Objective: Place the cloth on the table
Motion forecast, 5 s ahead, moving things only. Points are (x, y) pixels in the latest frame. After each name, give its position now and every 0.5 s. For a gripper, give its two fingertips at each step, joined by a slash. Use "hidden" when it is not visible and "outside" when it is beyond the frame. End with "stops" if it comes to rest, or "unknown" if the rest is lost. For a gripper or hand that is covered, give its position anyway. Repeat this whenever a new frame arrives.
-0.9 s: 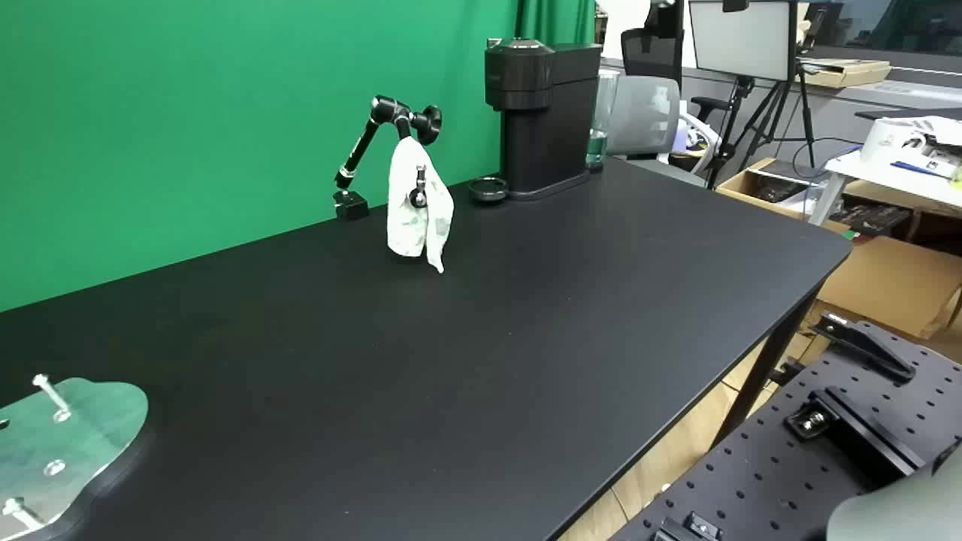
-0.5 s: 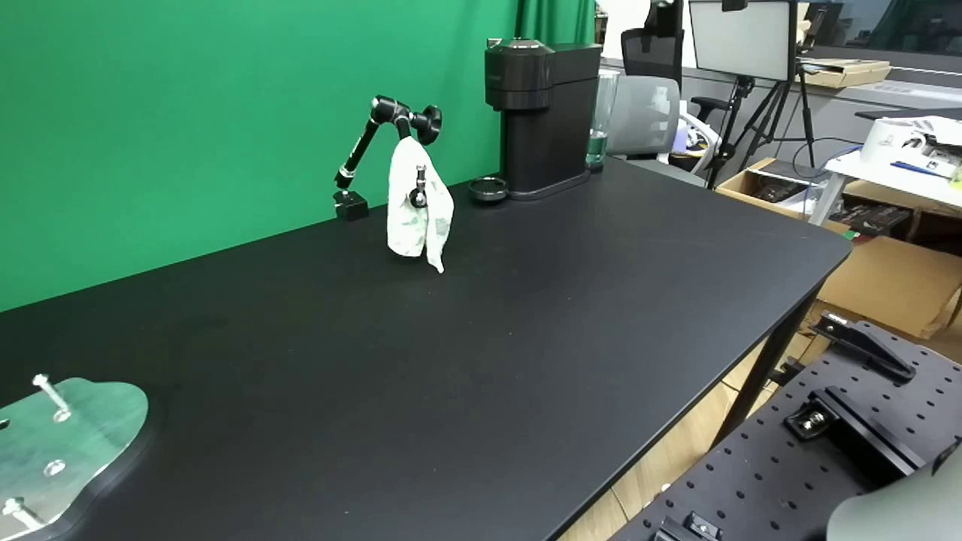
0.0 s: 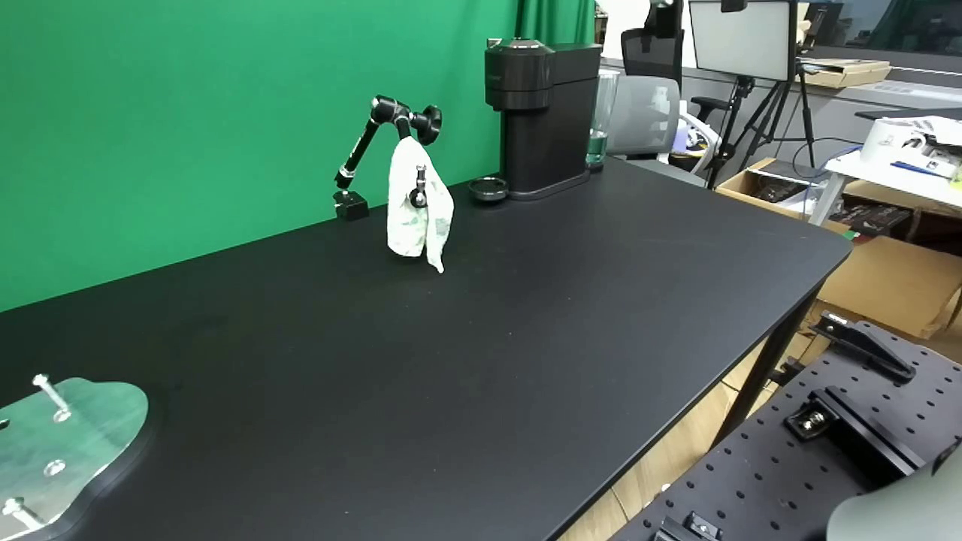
white cloth: (419, 206) (419, 206) (419, 206) (419, 206) (419, 206) (419, 206) (419, 206) (419, 206) (419, 204) (429, 195) (472, 182)
gripper: (728, 8)/(670, 34) (635, 47)/(601, 73) (542, 90)/(533, 118) (523, 100)/(524, 128) (471, 117)/(479, 149) (447, 141)/(455, 176) (443, 152)/(453, 187) (439, 166)/(444, 186) (433, 176)/(434, 177) (453, 166)/(453, 166) (513, 149)/(513, 149)

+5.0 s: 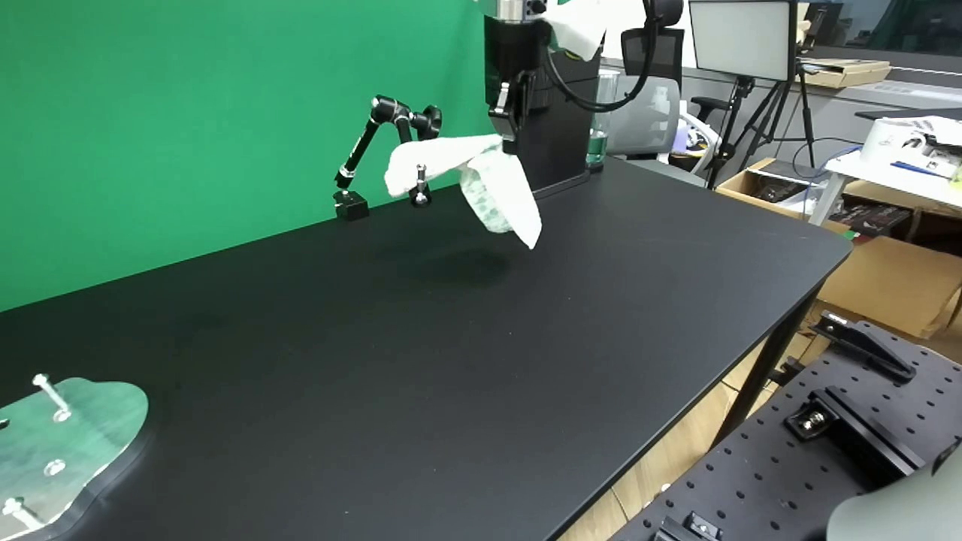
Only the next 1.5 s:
white cloth: (472, 182) (527, 225) (530, 253) (529, 263)
gripper: (513, 149)/(513, 149) (555, 180)/(554, 181) (551, 184)/(541, 194) (548, 178)/(526, 201)

